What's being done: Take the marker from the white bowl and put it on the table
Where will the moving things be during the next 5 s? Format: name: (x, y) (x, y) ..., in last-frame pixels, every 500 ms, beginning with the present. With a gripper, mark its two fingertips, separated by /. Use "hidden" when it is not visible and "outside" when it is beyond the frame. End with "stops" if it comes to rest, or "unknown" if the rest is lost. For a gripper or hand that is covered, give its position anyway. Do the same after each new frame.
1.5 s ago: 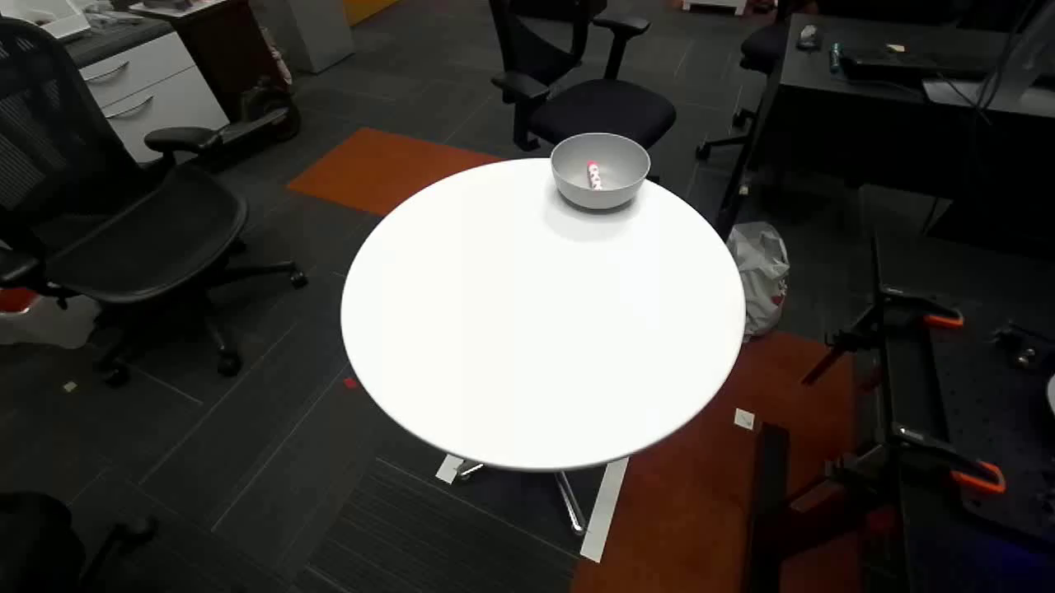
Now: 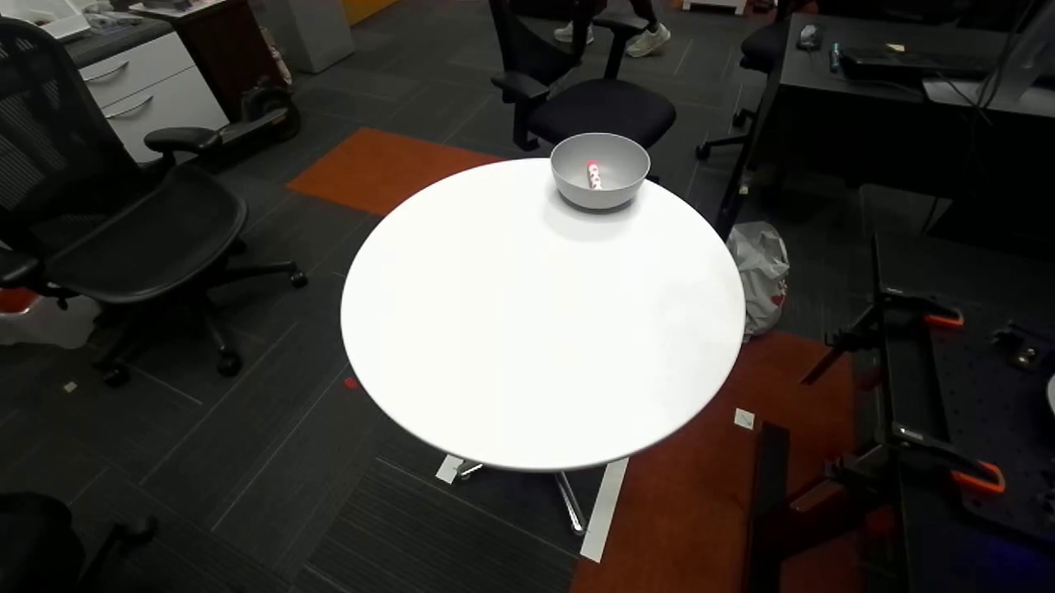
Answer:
black robot gripper: outside (716, 36)/(800, 34) (664, 41)/(748, 37) (644, 40)/(728, 39) (636, 53)/(715, 53) (609, 81)/(676, 89) (597, 110)/(659, 116) (586, 136)/(644, 140) (584, 147)/(641, 149) (581, 159)/(638, 158) (580, 171)/(634, 169)

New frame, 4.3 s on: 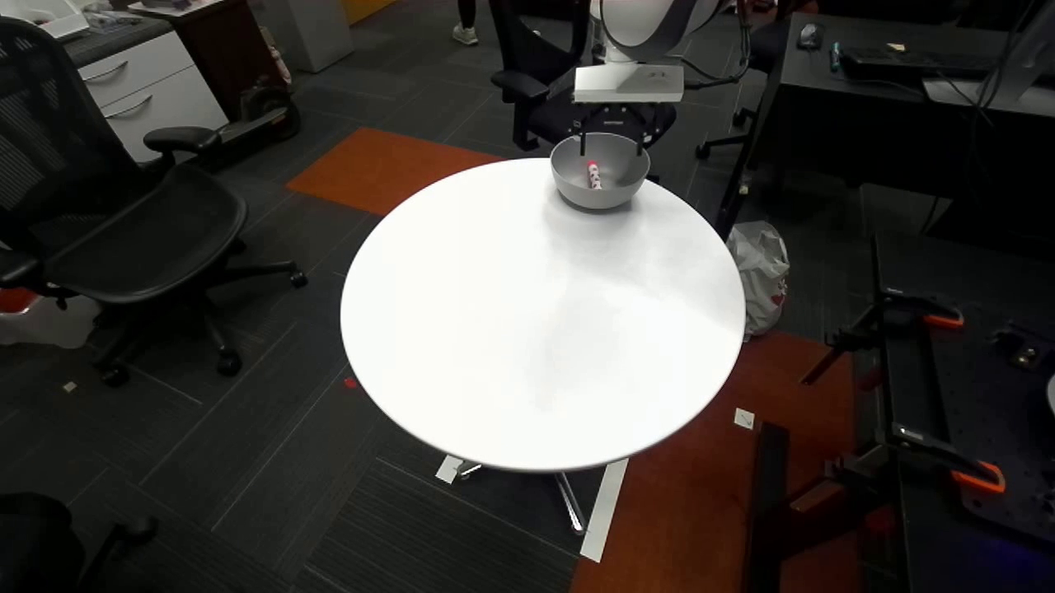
white patterned marker with pink cap: (595, 180) (595, 180) (595, 180) (596, 179) (603, 176) (602, 130) (613, 97) (651, 151) (689, 204) (699, 238) (691, 258)
black robot gripper: (582, 155)/(640, 155) (581, 167)/(636, 166) (579, 176)/(633, 173) (589, 183)/(618, 181) (597, 184)/(610, 183) (597, 124)/(611, 124) (607, 86)/(622, 86) (641, 141)/(657, 140) (675, 197)/(693, 194) (685, 232)/(702, 229) (679, 253)/(694, 250)

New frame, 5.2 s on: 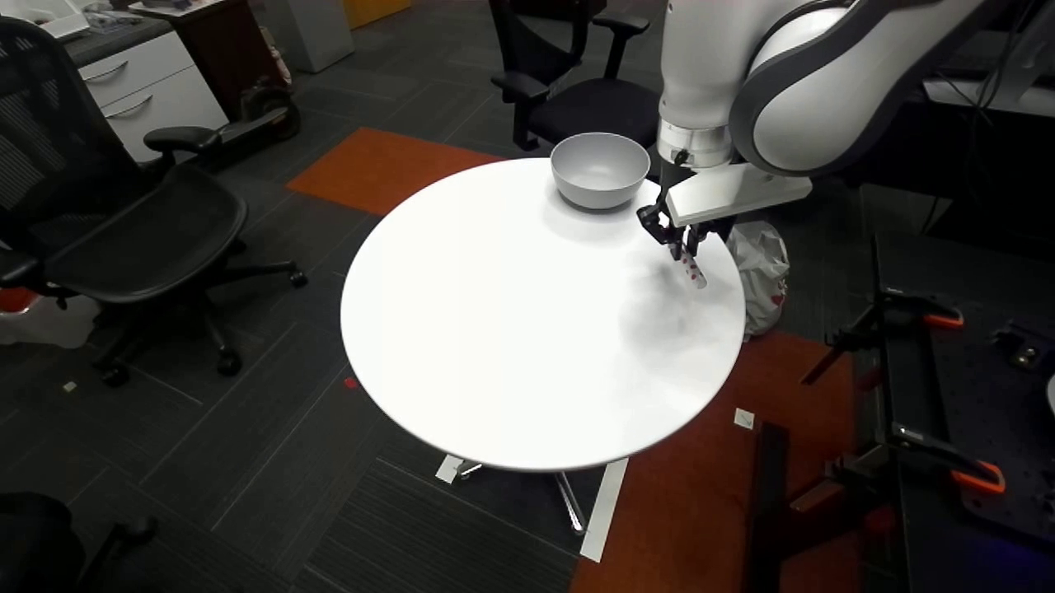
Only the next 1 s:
black robot gripper: (678, 260)/(692, 255) (662, 260)/(707, 251) (649, 214)/(722, 206)

